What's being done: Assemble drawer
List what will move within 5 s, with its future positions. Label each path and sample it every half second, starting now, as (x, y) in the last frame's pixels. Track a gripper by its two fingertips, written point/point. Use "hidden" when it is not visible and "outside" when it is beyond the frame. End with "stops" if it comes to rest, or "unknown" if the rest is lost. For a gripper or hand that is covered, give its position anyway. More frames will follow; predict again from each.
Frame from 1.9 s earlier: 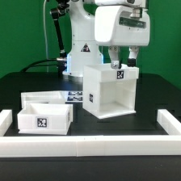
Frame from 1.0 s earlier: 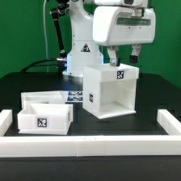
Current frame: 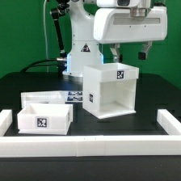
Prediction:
white drawer housing: (110, 90) (110, 90) (110, 90) (110, 90) (112, 90) (112, 90) (113, 96) (113, 102) (122, 107) (126, 108) (126, 107)
gripper: (121, 61)/(141, 59) (121, 63)/(141, 61) (120, 70)/(139, 67) (122, 72)/(133, 71) (127, 72)/(128, 72) (127, 72)/(128, 72) (130, 76)/(132, 76) (131, 82)/(132, 82) (143, 87)/(145, 87) (149, 88)/(150, 87) (151, 86)/(152, 86)

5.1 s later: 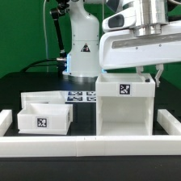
white drawer housing: (125, 107) (125, 105) (128, 103) (130, 103) (135, 102) (141, 105) (148, 107) (147, 108) stops
gripper: (150, 87)/(152, 87) (149, 86)/(151, 86) (152, 83)/(154, 83) (145, 83)/(147, 82) (145, 81)/(146, 80) (151, 86)/(152, 85) (159, 87)/(161, 87) (158, 88)/(161, 87) (153, 90)/(167, 86) (129, 68)/(152, 59) (122, 68)/(150, 60)

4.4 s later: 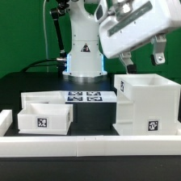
gripper: (134, 72)/(156, 64) (126, 68)/(150, 59) (98, 73)/(130, 66) (95, 74)/(127, 67) (61, 85)/(91, 81) (57, 88)/(86, 84) (51, 103)/(80, 101) (47, 113)/(75, 112) (46, 115)/(75, 113) (47, 122)/(75, 121) (53, 123)/(75, 121)

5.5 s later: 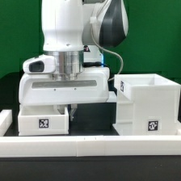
white drawer tray with knob: (44, 119) (46, 119) (48, 117) (54, 116) (63, 117) (69, 118) (77, 121) (84, 123) (90, 123) (99, 125) (101, 125)
gripper: (64, 122)/(66, 122) (65, 121)/(67, 121) (65, 115)/(66, 115) (65, 116)/(66, 115) (67, 115)/(68, 114) (67, 115)/(67, 114) (72, 118)/(72, 117) (75, 119)/(75, 118) (81, 120)/(81, 119) (85, 122)/(85, 121) (89, 122)/(89, 121)

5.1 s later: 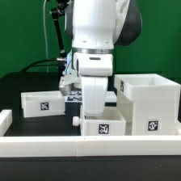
white drawer tray with knob: (102, 124) (103, 126) (98, 126) (101, 126) (100, 127) (100, 127) (103, 127) (106, 127) (109, 127) stops
gripper: (89, 122)/(89, 122) (89, 122)/(89, 122) (86, 122)/(86, 122) (88, 123)/(87, 122) (80, 123)/(80, 122) (86, 124)/(86, 123) (89, 125)/(89, 124) (91, 125)/(91, 125) (94, 125)/(94, 125) (96, 125)/(96, 124) (96, 125)/(96, 124)

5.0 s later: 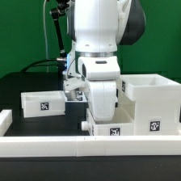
white drawer tray with knob: (111, 127) (120, 127) (120, 128) (118, 128) stops
gripper: (96, 125)/(96, 124) (102, 125)/(101, 125) (104, 126)/(102, 123) (104, 117)/(101, 108) (96, 108)/(92, 99) (89, 113)/(85, 104) (83, 122)/(77, 111) (80, 130)/(76, 117) (83, 131)/(76, 119) (83, 133)/(76, 120) (89, 135)/(82, 122)

